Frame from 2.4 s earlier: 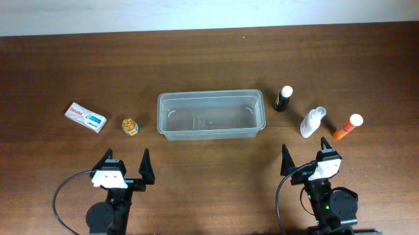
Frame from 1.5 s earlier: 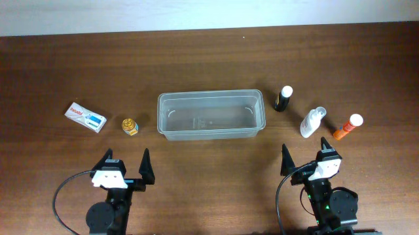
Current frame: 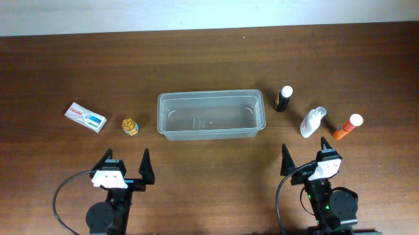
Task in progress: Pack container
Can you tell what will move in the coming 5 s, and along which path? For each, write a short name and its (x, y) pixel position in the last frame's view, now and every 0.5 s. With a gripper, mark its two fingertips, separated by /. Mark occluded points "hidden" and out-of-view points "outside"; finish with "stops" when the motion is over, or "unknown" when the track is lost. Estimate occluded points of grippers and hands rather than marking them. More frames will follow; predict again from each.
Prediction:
robot's right gripper: (285, 146)/(318, 140) (285, 146)/(318, 140) (285, 146)/(318, 140) (286, 146)/(320, 137) (291, 117)/(327, 112) (279, 117)/(312, 117) (300, 103)/(336, 106) (298, 112)/(331, 115) (300, 108)/(331, 113) (295, 115)/(323, 120) (306, 118)/(313, 119)

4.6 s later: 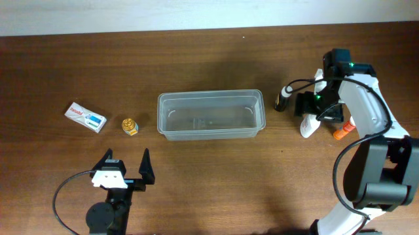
white spray bottle: (312, 122) (311, 122) (312, 120) (307, 114) (262, 95) (254, 101) (250, 104) (247, 107) (246, 109) (245, 111) (246, 113)
robot's right gripper: (296, 116)/(321, 120) (306, 118)/(313, 119) (309, 122)/(315, 123) (301, 106)/(309, 107) (254, 90)/(261, 89) (247, 93)/(255, 93) (244, 98)/(251, 98) (240, 103)/(247, 104) (238, 105)/(245, 106) (240, 106)/(247, 107) (239, 106)/(249, 107)

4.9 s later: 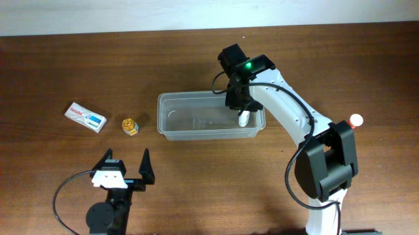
dark bottle with white cap: hidden hidden (283, 99) (283, 99) (283, 99) (283, 99) (283, 99) (284, 99) (285, 99) (290, 96) (284, 74)
robot's right gripper: (239, 106)/(248, 107) (243, 106)/(253, 107) (247, 107)/(257, 105) (242, 84)/(260, 80) (274, 65)/(304, 67) (271, 84)/(296, 87) (269, 91)/(291, 94) (277, 100)/(293, 103) (281, 99)/(287, 100) (284, 99)/(290, 100) (284, 71)/(290, 72)

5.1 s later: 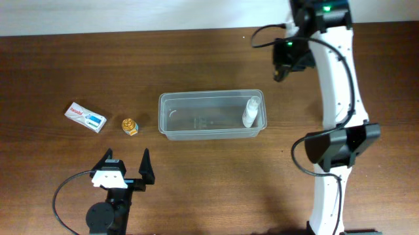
dark bottle with white cap: (283, 69) (242, 78) (240, 88) (232, 100) (233, 104) stops
robot's right gripper: (276, 68)/(282, 69) (237, 79)/(244, 77) (234, 88)/(242, 88) (227, 100)/(235, 100) (228, 106)/(235, 105) (228, 109)/(235, 109) (227, 109)/(237, 109) (227, 106)/(239, 106) (227, 70)/(259, 70) (317, 74)/(355, 85) (360, 115)/(393, 135)

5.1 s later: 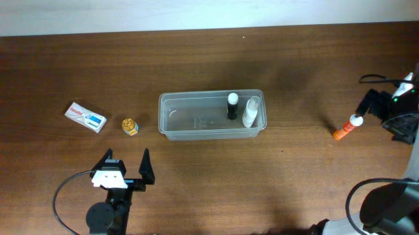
orange tube with white cap: (348, 127) (348, 127) (348, 127) (348, 128) (340, 125) (338, 125) (321, 123) (296, 113) (271, 104) (248, 107) (242, 111)
robot's right gripper: (356, 116)/(388, 135) (344, 117)/(372, 136) (340, 120)/(363, 136) (345, 123)/(355, 131) (337, 122)/(340, 124) (335, 124)/(338, 126) (327, 114)/(331, 115) (297, 102)/(301, 102) (265, 102)/(269, 101) (243, 105)/(248, 104) (238, 111)/(243, 110)

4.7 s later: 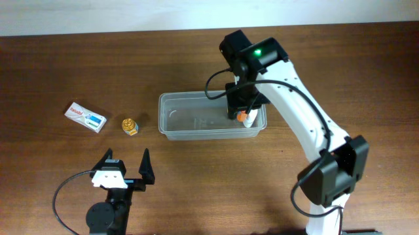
orange tube with white cap: (244, 110) (240, 112) (240, 115) (240, 117) stops
robot's left gripper: (112, 150)/(146, 150) (112, 150)/(146, 151) (112, 150)/(146, 151) (112, 150)/(146, 150) (112, 150)/(146, 150) (112, 150)/(146, 150) (112, 150)/(146, 150) (112, 150)/(146, 150) (104, 152)/(138, 149) (106, 146)/(142, 146) (98, 116)/(137, 113)
robot's right gripper: (240, 108)/(245, 108) (237, 110)/(241, 109) (237, 118)/(242, 117) (237, 120)/(241, 120) (234, 122)/(244, 121) (233, 119)/(246, 118) (231, 106)/(258, 104) (301, 69)/(337, 80) (376, 75)/(407, 98) stops

